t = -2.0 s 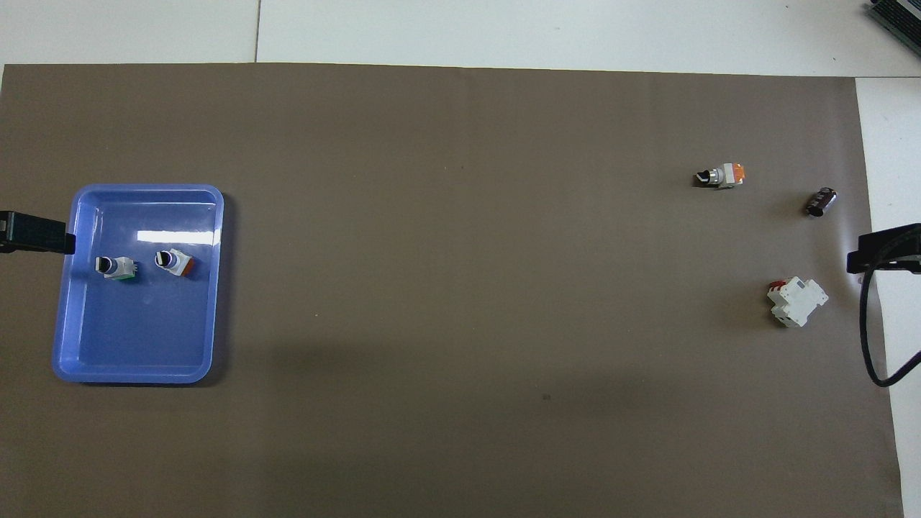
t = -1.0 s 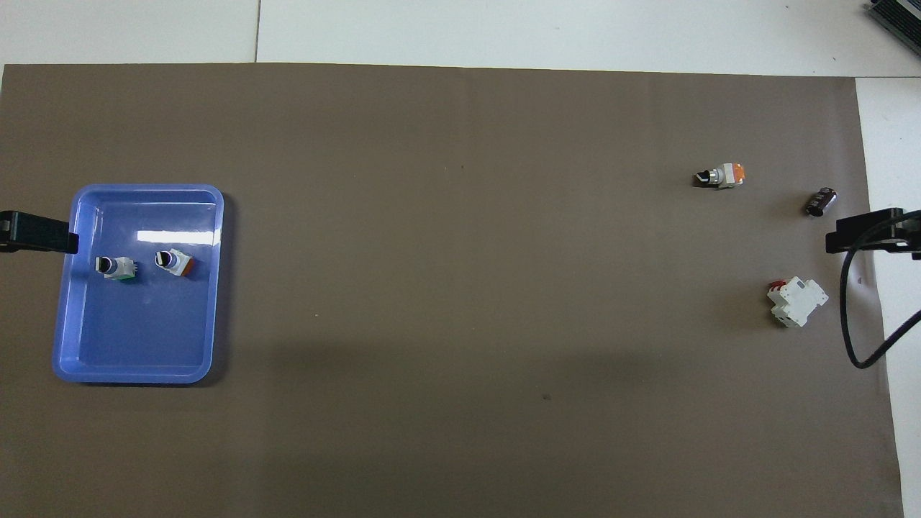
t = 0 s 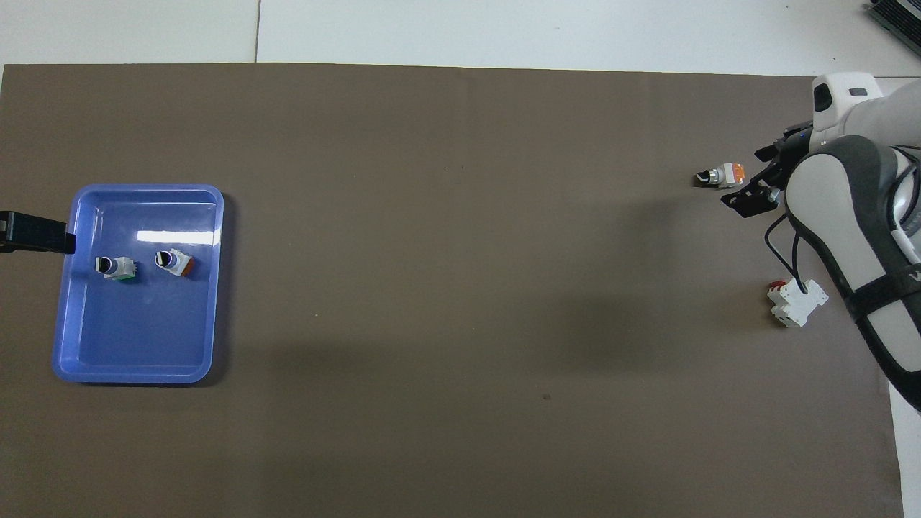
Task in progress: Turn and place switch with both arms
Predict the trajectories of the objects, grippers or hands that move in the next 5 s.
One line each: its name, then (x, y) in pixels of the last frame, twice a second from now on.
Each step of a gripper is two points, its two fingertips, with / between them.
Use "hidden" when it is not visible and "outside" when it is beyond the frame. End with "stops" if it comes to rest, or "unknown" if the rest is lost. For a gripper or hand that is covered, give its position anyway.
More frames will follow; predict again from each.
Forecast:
white and orange rotary switch: (721, 176) (721, 176) (721, 176) (721, 176) (721, 176) (721, 174) (716, 173) (700, 184) (629, 202) (522, 230) (472, 242)
robot's left gripper: (71, 243)/outside (70, 243)/outside (70, 243)/outside (70, 243)/outside (69, 243)/outside (68, 243)/outside (68, 243)/outside (67, 242)/outside (120, 223)/(57, 240) (210, 200)/(182, 236) (305, 204)/(291, 237)
robot's right gripper: (759, 158)/(727, 200) (751, 148)/(743, 197) (738, 155)/(737, 203) (738, 149)/(736, 195) (732, 154)/(731, 190) (730, 161)/(729, 185) (724, 163)/(723, 185) (711, 170)/(712, 197) (641, 187)/(642, 215) (535, 215)/(533, 243) (485, 234)/(481, 262)

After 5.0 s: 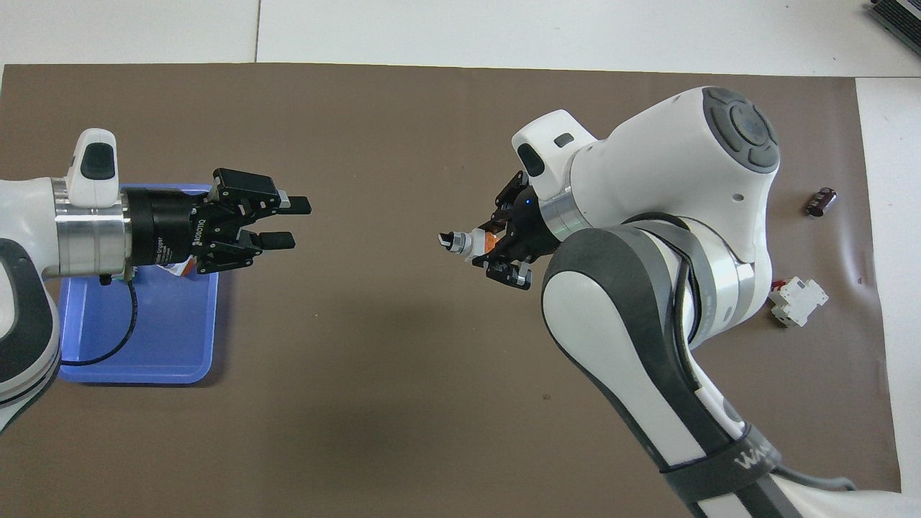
white and orange rotary switch: (469, 243) (424, 249) (410, 254) (410, 252) (412, 250) (413, 250) (417, 248) (417, 247) (418, 242) stops
robot's left gripper: (307, 204)/(293, 237) (345, 204)/(333, 228) (374, 228)/(361, 248) (372, 242)/(360, 259) (382, 245)/(370, 261) (397, 237)/(386, 253) (395, 241)/(390, 248) (394, 242)/(391, 247) (394, 239)/(391, 245) (395, 226)/(393, 234) (388, 226)/(388, 234)
robot's right gripper: (483, 233)/(480, 261) (439, 238)/(435, 267) (426, 243)/(422, 272) (426, 240)/(421, 270) (426, 239)/(422, 269) (427, 238)/(422, 268) (430, 235)/(425, 265) (430, 235)/(426, 265) (430, 234)/(426, 263) (433, 224)/(428, 254) (431, 225)/(425, 254)

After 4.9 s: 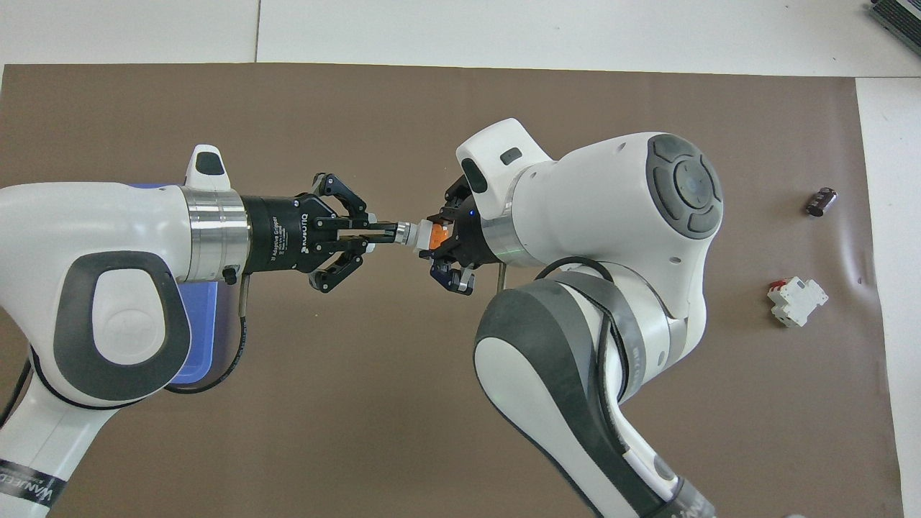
white and orange rotary switch: (420, 235) (414, 236) (413, 236) (403, 224) (385, 217) (268, 200) (148, 200) (99, 199) (113, 202) (132, 209) (146, 218)
robot's left gripper: (391, 225)/(391, 233) (385, 227)/(385, 235) (384, 226)/(384, 234) (374, 216)/(374, 224) (356, 207)/(356, 215) (230, 189)/(230, 197) (102, 190)/(100, 197) (56, 184)/(51, 189) (102, 185)/(97, 188) (121, 195)/(115, 198) (137, 206)/(131, 209)
robot's right gripper: (433, 223)/(427, 253) (429, 225)/(423, 255) (428, 224)/(422, 254) (432, 215)/(420, 266) (487, 184)/(465, 250) (628, 132)/(595, 188) (753, 129)/(693, 162) (871, 181)/(800, 190) outside/(878, 240) outside/(873, 251) outside/(855, 253)

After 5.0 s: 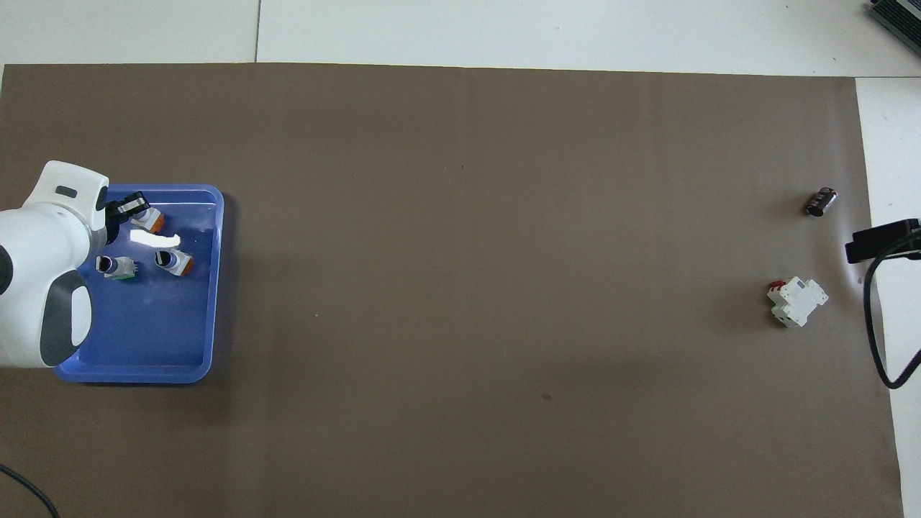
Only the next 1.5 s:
robot's left gripper: (137, 206)/(131, 209) (130, 209)/(117, 214) (117, 193)/(62, 208) (118, 188)/(55, 205)

